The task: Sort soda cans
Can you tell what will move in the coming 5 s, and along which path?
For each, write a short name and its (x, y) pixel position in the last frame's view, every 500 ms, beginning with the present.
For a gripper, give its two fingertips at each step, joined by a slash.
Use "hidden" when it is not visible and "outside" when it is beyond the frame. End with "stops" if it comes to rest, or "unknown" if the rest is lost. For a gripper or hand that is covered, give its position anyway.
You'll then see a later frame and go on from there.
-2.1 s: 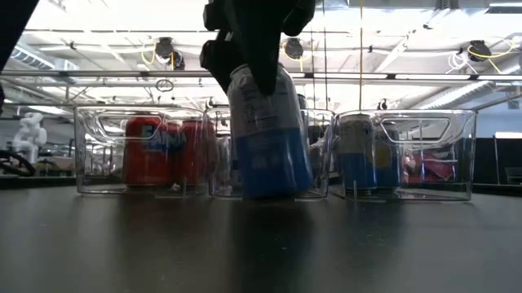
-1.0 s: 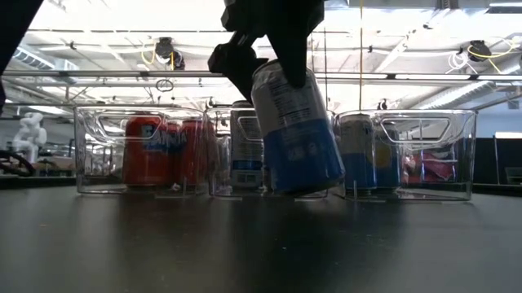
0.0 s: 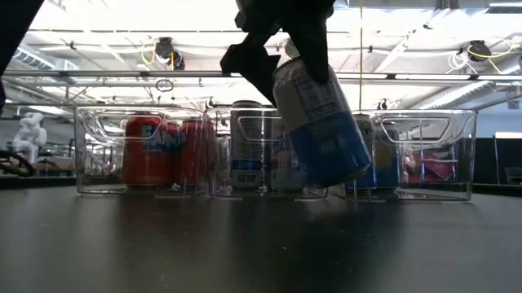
blue and white soda can: (321, 122) (319, 122) (281, 132) (264, 134) (258, 137) (257, 138) stops
robot's left gripper: (286, 109)/(322, 83) (284, 109)/(321, 84) (253, 117)/(284, 98) (239, 119)/(272, 99) (215, 109)/(249, 80) (208, 50)/(209, 15) (153, 41)/outside (125, 41)/outside (107, 41)/outside (107, 38)/outside (110, 37)/outside
robot's right gripper: outside (512, 4)/(503, 80) (379, 29)/(383, 82) (328, 76)/(344, 114) (322, 58)/(336, 101) outside/(283, 37) outside/(262, 28) (247, 17)/(299, 45) (250, 41)/(315, 65) (219, 76)/(281, 94) (217, 64)/(278, 84)

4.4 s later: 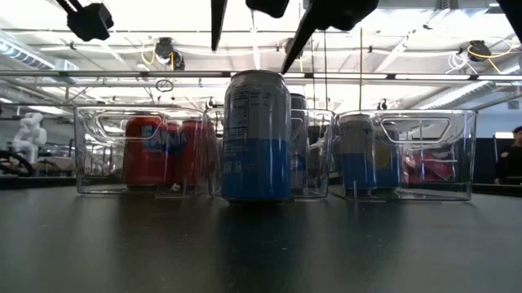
blue and white soda can: (257, 138) (254, 138) (250, 138) (250, 138) (250, 138) (250, 138) (250, 138) (249, 138) (249, 138) (295, 56) (332, 47)
robot's left gripper: (107, 39)/outside (109, 37)/outside (113, 38)/outside (115, 38)/outside (115, 38)/outside (115, 38)/outside (117, 39)/outside (117, 39)/outside (117, 39)/outside (117, 39)/outside (125, 40)/(80, 0)
robot's right gripper: (218, 64)/(281, 86) (216, 69)/(277, 88) (220, 60)/(281, 83) (238, 57)/(314, 80) (218, 57)/(293, 84) (210, 84)/(280, 105) (218, 126)/(293, 137) (214, 126)/(281, 138) (219, 125)/(277, 136) (242, 22)/(294, 46) (338, 27)/(374, 39)

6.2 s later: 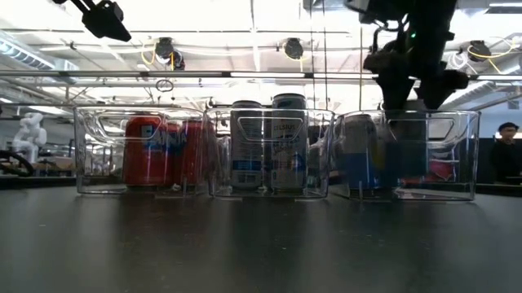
blue and white soda can: (405, 142) (403, 149) (401, 153) stops
robot's left gripper: (130, 40)/outside (130, 40)/outside (130, 40)/outside (130, 40)/outside (130, 40)/outside (126, 43)/outside (128, 54)/(127, 10) (89, 66)/(107, 45) outside outside outside
robot's right gripper: (390, 133)/(416, 135) (381, 149)/(408, 147) (380, 149)/(410, 147) (374, 142)/(408, 142) (382, 102)/(421, 103) (360, 47)/(410, 71) (440, 78)/(518, 94) outside outside outside outside

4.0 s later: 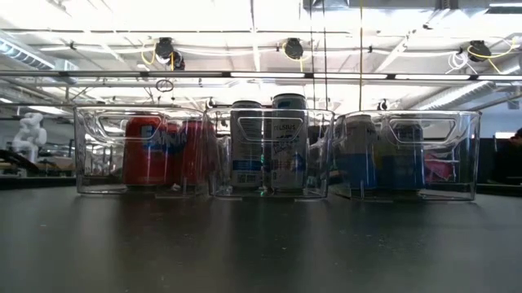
slim white Celsius can: hidden hidden hidden hidden hidden hidden hidden hidden hidden (36, 45) (167, 21)
robot's left gripper: outside outside outside outside outside outside outside outside outside (3, 12)/outside outside
robot's right gripper: outside outside outside outside outside outside outside outside outside outside (514, 87)/outside

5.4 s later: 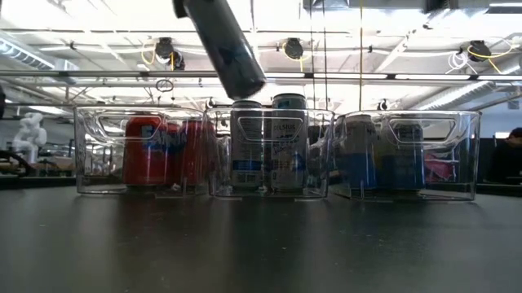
slim white Celsius can: (223, 45) (232, 104) (240, 142) stops
robot's left gripper: (208, 27)/outside (235, 80)/(236, 68) (237, 118)/(238, 115) (243, 119)/(245, 117) (241, 122)/(245, 121) (238, 121)/(244, 121) (221, 92)/(232, 88) (185, 18)/outside outside outside outside
robot's right gripper: (426, 49)/outside (387, 16)/(486, 99) (358, 25)/(452, 102) (352, 29)/(444, 103) (342, 33)/(431, 104) (341, 33)/(429, 105) (344, 31)/(423, 104) (366, 29)/(431, 106) (397, 27)/(443, 109) (400, 27)/(439, 108) (398, 28)/(437, 108)

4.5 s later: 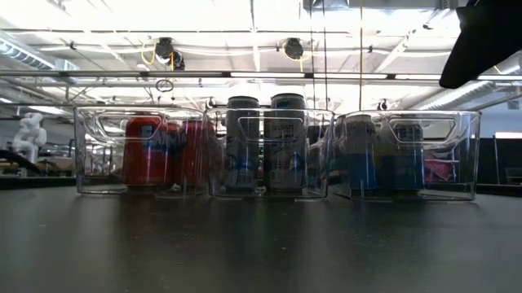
orange Fanta can: hidden hidden hidden hidden hidden hidden hidden (28, 34) (139, 34) (179, 88) (186, 113)
robot's left gripper: outside outside outside outside outside outside outside outside (149, 26)/outside (178, 86)/(178, 74) (186, 127)/(185, 123)
robot's right gripper: (400, 27)/(439, 108) (398, 28)/(437, 108) (398, 28)/(437, 108) (398, 28)/(437, 108) (399, 28)/(437, 108) (400, 27)/(436, 107) (400, 27)/(436, 107) (396, 28)/(435, 107) (354, 42)/(412, 111) (304, 69)/(372, 121) (300, 71)/(372, 123)

